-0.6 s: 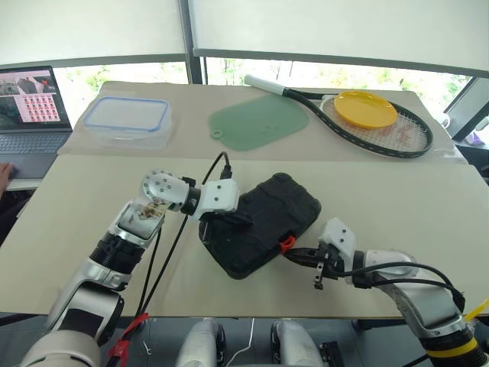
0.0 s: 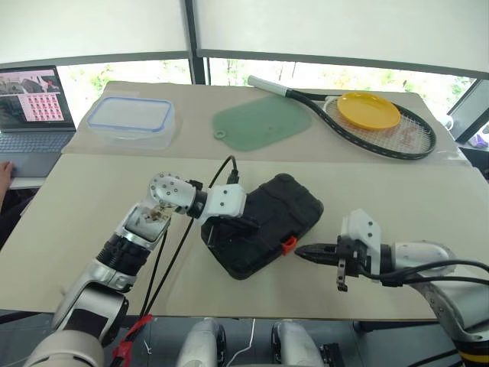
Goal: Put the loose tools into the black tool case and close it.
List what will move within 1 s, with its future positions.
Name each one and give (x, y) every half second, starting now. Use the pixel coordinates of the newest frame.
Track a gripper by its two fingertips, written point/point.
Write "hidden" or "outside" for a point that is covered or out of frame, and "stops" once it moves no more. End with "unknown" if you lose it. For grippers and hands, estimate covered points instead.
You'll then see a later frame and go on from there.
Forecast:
left gripper: (259, 228)/(259, 225) (264, 229)/(264, 226) (276, 232)/(276, 229)
right gripper: (295, 252)/(295, 250) (289, 256)/(289, 254) (285, 252)/(285, 249)

